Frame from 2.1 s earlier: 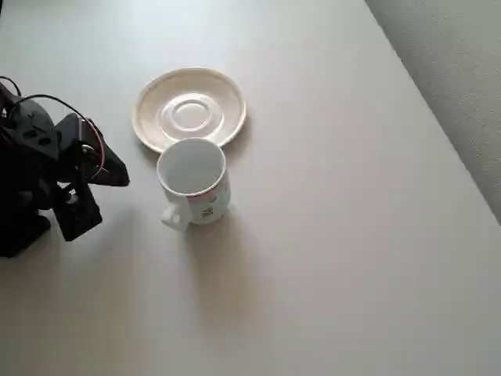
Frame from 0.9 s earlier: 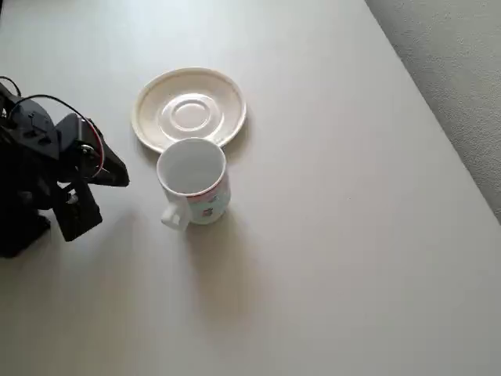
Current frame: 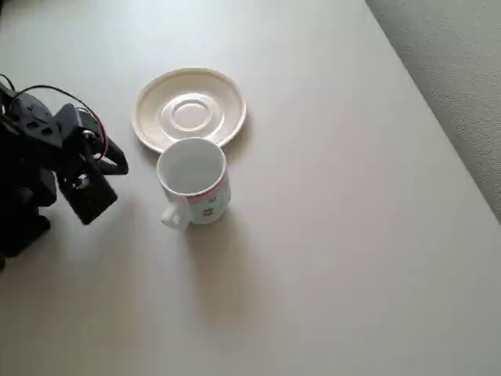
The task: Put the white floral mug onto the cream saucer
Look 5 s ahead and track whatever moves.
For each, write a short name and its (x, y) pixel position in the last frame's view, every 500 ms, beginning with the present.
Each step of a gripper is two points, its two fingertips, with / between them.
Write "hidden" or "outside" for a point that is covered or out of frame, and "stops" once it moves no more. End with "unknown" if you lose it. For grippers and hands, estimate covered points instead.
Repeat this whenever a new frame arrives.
white floral mug: (195, 183) (195, 183) (195, 183) (194, 182) (192, 181) (193, 179) (191, 177) (173, 164) (147, 117) (144, 83) (159, 75)
black robot gripper: (128, 170)/(125, 173) (125, 159)/(118, 164) (138, 140)/(119, 154) (155, 137)/(128, 156) (182, 180)/(157, 193) (186, 189)/(168, 198) (176, 187)/(169, 193) (156, 171)/(151, 177) (128, 125)/(124, 130) (127, 90)/(122, 95) (145, 80)/(140, 86)

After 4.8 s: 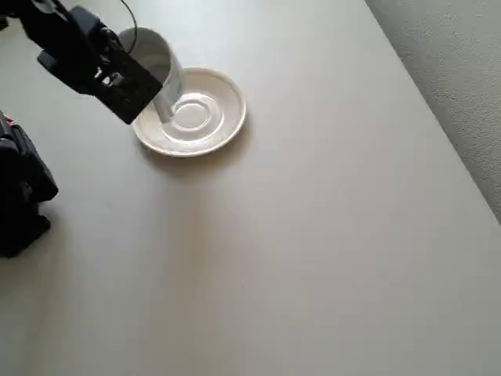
white floral mug: (149, 70) (172, 82) (182, 85) (179, 94) (180, 91) stops
black robot gripper: (135, 75)/(131, 81) (160, 88)/(155, 93) (170, 90)/(165, 96) (168, 99)/(163, 105) (176, 90)/(161, 102) (177, 75)/(158, 93) (160, 53)/(142, 77) (141, 127)/(135, 135) (138, 176)/(136, 179) (139, 186)/(137, 189) (139, 187)/(137, 190)

